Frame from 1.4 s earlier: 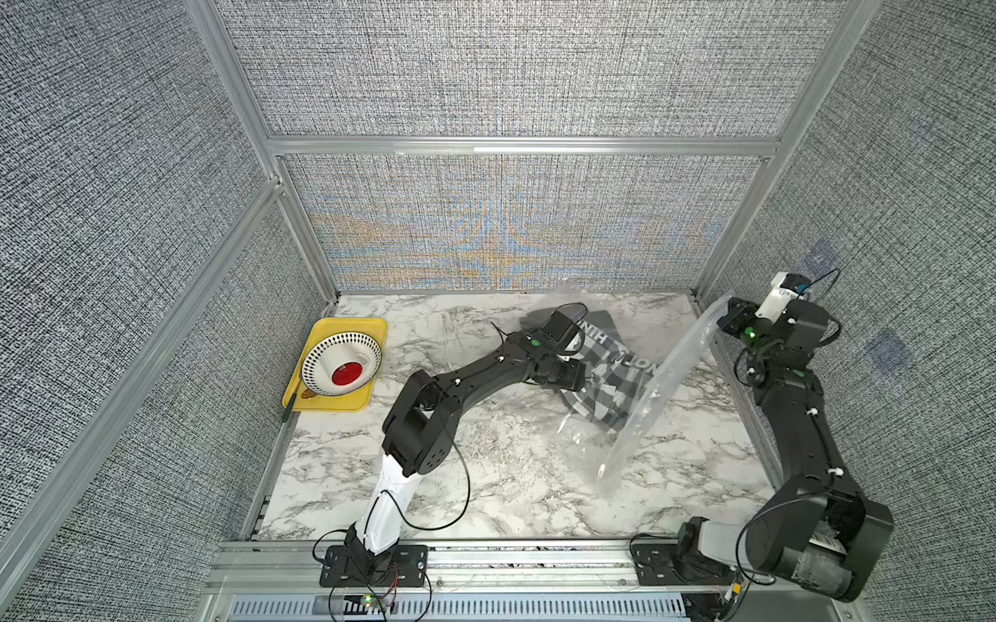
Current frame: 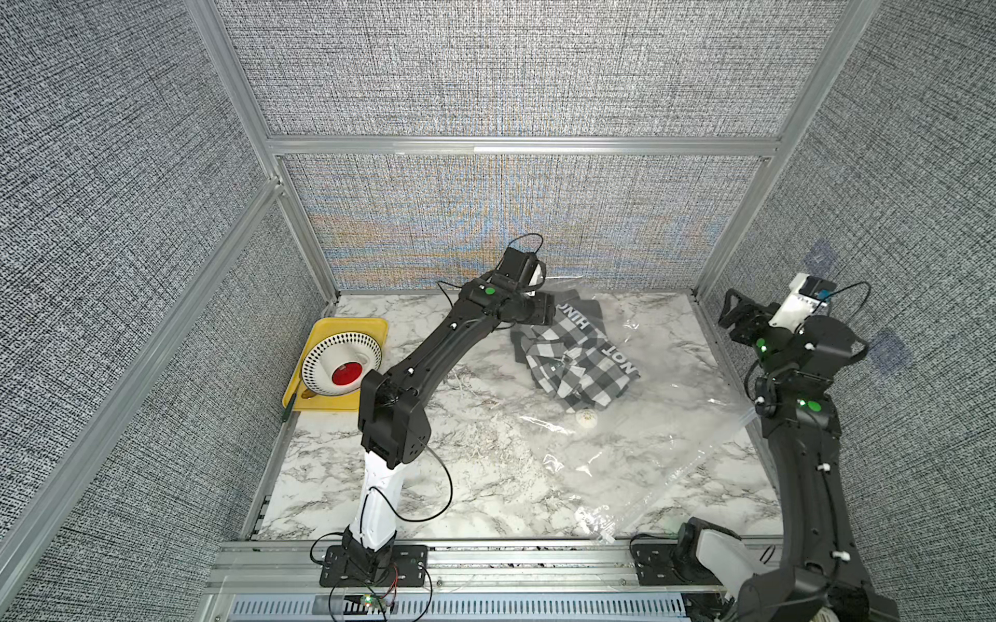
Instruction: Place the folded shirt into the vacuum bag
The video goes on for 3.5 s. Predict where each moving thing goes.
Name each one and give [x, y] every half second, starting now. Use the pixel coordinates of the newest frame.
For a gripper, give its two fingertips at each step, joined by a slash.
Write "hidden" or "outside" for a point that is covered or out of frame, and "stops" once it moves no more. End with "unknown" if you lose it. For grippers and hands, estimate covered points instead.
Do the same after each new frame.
black and white plaid shirt: [573, 351] [573, 351] [575, 348] [583, 333] stops
robot's left gripper: [527, 310]/[554, 311] [498, 349]/[536, 353] [538, 390]/[571, 393] [565, 363]/[596, 365] [518, 355]/[555, 365] [391, 377]/[434, 377] [359, 394]/[400, 391] [364, 379]/[402, 375]
robot's right gripper: [729, 290]/[768, 303] [655, 331]/[690, 336] [615, 384]/[643, 391] [623, 343]/[653, 349] [654, 354]/[693, 359] [670, 376]/[711, 385] [664, 375]/[703, 384] [632, 376]/[671, 375]

